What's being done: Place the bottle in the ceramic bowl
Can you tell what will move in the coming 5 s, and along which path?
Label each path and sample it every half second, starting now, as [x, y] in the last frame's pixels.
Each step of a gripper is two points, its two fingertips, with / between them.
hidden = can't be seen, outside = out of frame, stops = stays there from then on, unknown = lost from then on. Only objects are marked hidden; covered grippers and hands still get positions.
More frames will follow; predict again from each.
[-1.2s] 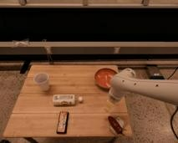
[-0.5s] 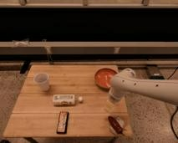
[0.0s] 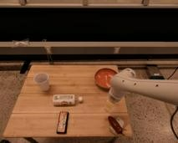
robot's right gripper: [106, 110]/[114, 95] [106, 110]/[114, 95] [106, 110]/[114, 95] [106, 110]/[114, 95] [105, 109]/[113, 94] [93, 104]/[99, 88] [77, 104]/[80, 86] [69, 110]/[70, 91] [65, 111]/[65, 93] [64, 111]/[63, 93] [65, 108]/[63, 97]

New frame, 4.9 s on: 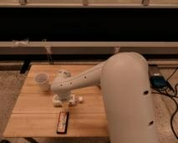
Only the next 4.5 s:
plastic bottle with white label: [67, 100] [68, 102] [73, 90] [80, 79] [88, 69] [99, 69] [104, 70] [105, 72] [106, 75] [103, 77]
robot's right gripper: [65, 109]/[63, 96] [65, 103]/[64, 100] [69, 92]/[68, 91] [77, 77]/[77, 76] [85, 68]/[85, 67] [96, 69]/[97, 69] [100, 73]/[102, 69] [102, 75]/[105, 65] [104, 77]/[108, 66] [105, 74]/[109, 62]

